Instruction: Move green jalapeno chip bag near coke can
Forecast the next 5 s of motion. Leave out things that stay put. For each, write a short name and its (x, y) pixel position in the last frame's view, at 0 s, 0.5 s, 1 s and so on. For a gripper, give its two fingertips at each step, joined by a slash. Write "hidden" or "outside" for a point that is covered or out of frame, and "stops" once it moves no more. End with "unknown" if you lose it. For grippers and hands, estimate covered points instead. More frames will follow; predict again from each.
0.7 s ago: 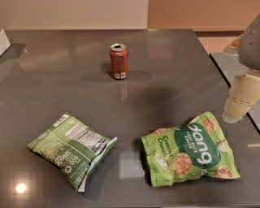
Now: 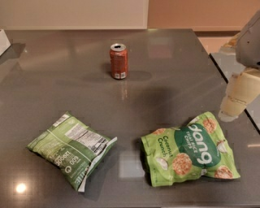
green jalapeno chip bag: (71, 150) (71, 150) (71, 150) (71, 150) (71, 150) (71, 150) (71, 150) (71, 149) (71, 149) (75, 140) (93, 125)
robot gripper: (226, 118)/(221, 50) (194, 124)/(193, 57) (162, 130)/(165, 65) (132, 141)/(138, 77) (109, 163)/(114, 97) (90, 183)/(93, 115) (86, 189)/(89, 122) (87, 188)/(89, 126) (88, 184)/(89, 131) (92, 160)/(90, 137) (104, 137)/(103, 122)

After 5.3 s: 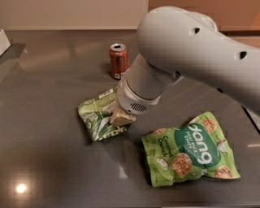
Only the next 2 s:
green jalapeno chip bag: (105, 115) (121, 98) (137, 81) (140, 81) (141, 88)
robot gripper: (112, 121)/(111, 112) (127, 103)/(127, 95) (142, 84)/(143, 78) (145, 83)/(146, 75) (144, 90)/(147, 72)

